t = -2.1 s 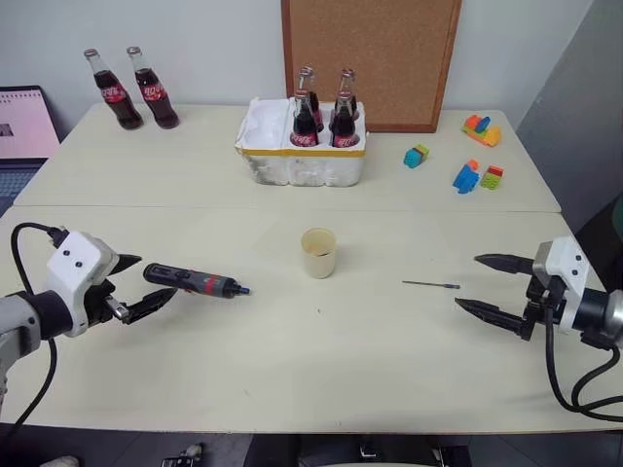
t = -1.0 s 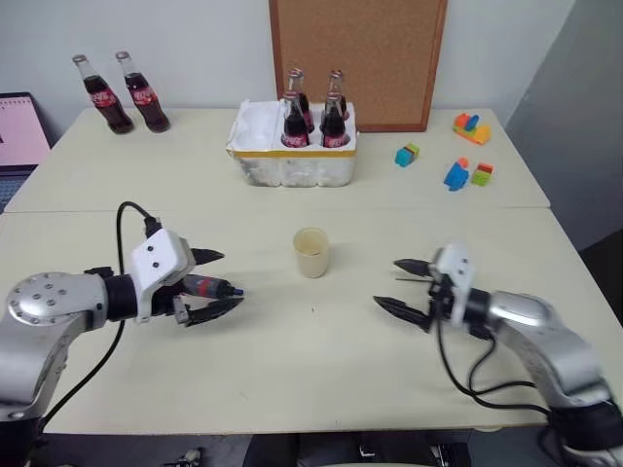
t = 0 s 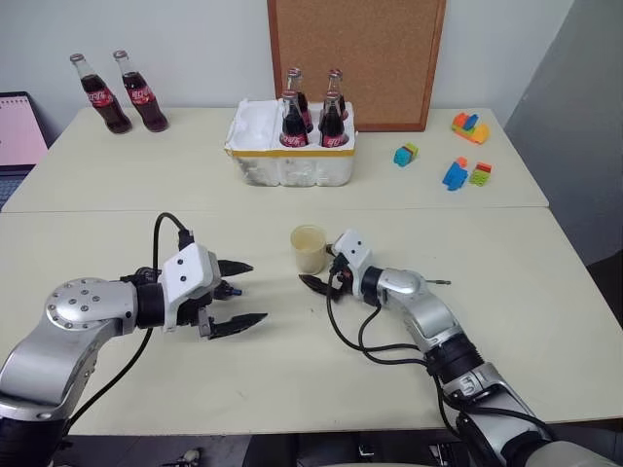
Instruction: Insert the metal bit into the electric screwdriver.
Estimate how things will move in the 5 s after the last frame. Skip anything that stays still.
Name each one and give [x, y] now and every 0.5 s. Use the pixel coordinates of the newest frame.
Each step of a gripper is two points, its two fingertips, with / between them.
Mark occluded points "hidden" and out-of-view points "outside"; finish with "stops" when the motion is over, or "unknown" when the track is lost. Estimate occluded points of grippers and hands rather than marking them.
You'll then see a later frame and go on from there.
translucent beige plastic cup: [309, 249] [335, 242] [377, 233] [452, 223] [495, 219] [495, 219] [497, 219] stops
left gripper: [254, 268]/[269, 313] [267, 261]/[282, 305] [293, 249]/[309, 295] [355, 241]/[372, 289] [382, 234]/[399, 283] [333, 224]/[347, 272] [276, 224]/[283, 272] [224, 259]/[214, 306] [230, 268]/[217, 311] [233, 270]/[224, 305] [231, 278]/[227, 297]
right gripper: [322, 246]/[299, 275] [345, 238]/[318, 262] [386, 230]/[356, 247] [459, 222]/[426, 231] [500, 217]/[462, 224] [473, 213]/[438, 238] [434, 224]/[407, 267] [373, 272]/[361, 325] [364, 280]/[349, 333] [365, 284]/[349, 337] [366, 285]/[349, 339]

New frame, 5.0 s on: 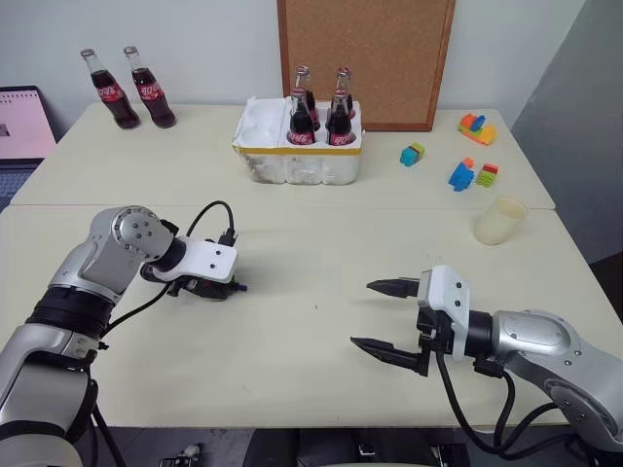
gray and red electric screwdriver: [193, 281] [282, 247] [343, 227] [332, 236] [322, 241] [323, 241] [324, 242] [325, 242] [324, 233] [324, 224] [325, 219]
long metal screwdriver bit: [428, 280] hidden [432, 280] [429, 279] [426, 278] [424, 278] [424, 278] [422, 278] [399, 232] [366, 177] [335, 136]
left gripper: [231, 278]/[227, 297] [305, 220]/[313, 242] [349, 193]/[368, 203] [335, 204]/[353, 215] [320, 210]/[339, 221] [322, 211]/[341, 223] [325, 211]/[344, 223] [326, 212]/[344, 224] [324, 201]/[342, 212] [323, 192]/[342, 202] [324, 188]/[343, 197]
right gripper: [366, 285]/[349, 339] [398, 271]/[381, 323] [403, 242]/[385, 293] [402, 237]/[385, 288] [408, 238]/[394, 287] [432, 258]/[429, 296] [425, 266]/[426, 289] [421, 273]/[421, 280] [397, 230]/[396, 234] [364, 177]/[363, 181] [334, 139]/[332, 143]

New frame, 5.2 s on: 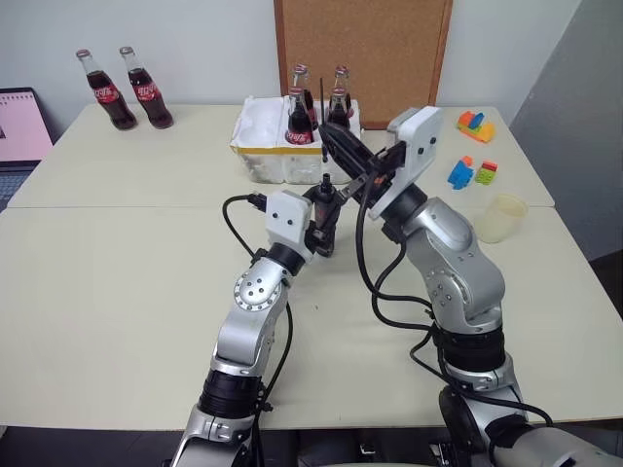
gray and red electric screwdriver: [325, 217] [337, 238] [340, 258] [337, 265] stops
long metal screwdriver bit: [323, 120] [349, 144] [355, 170] [348, 182] [340, 190] [337, 192] [336, 198] [335, 202] [332, 202] stops
left gripper: [324, 187]/[344, 196] [338, 204]/[357, 218] [342, 224]/[359, 245] [339, 233]/[354, 256] [338, 233]/[352, 257] [338, 233]/[352, 257] [334, 235]/[349, 259] stops
right gripper: [322, 124]/[319, 127] [346, 147]/[343, 151] [352, 175]/[349, 180] [345, 186]/[342, 191] [337, 192]/[335, 197] [335, 195]/[333, 200] [334, 200]/[332, 205] [333, 204]/[331, 209] [330, 204]/[328, 209] stops

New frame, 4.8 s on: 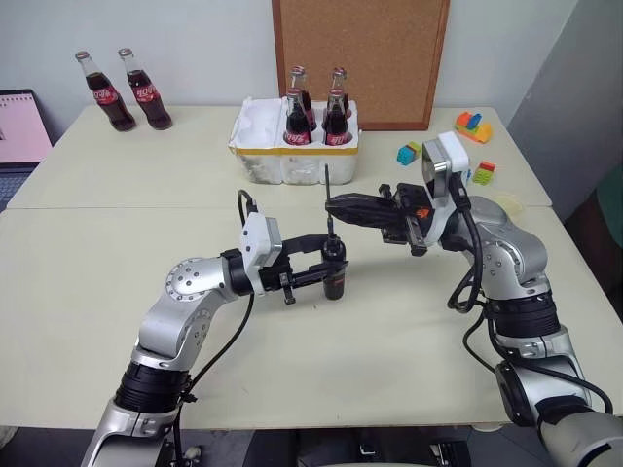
gray and red electric screwdriver: [333, 268] [333, 268] [333, 268] [333, 268] [333, 268] [334, 268] [335, 268] [335, 268] [338, 265] [331, 258] [319, 250]
long metal screwdriver bit: [329, 200] [329, 203] [330, 207] [332, 207] [333, 207] [329, 215] [333, 215] [337, 215] [345, 209] [356, 218] [370, 239]
right gripper: [327, 200]/[325, 206] [328, 203]/[326, 209] [329, 207]/[327, 213] [330, 209]/[328, 215] [331, 211]/[329, 217] [329, 217]/[327, 223] [332, 220]/[331, 226] [332, 217]/[334, 233] [351, 205]/[354, 243] [384, 208]/[382, 257] [418, 225]/[407, 275]

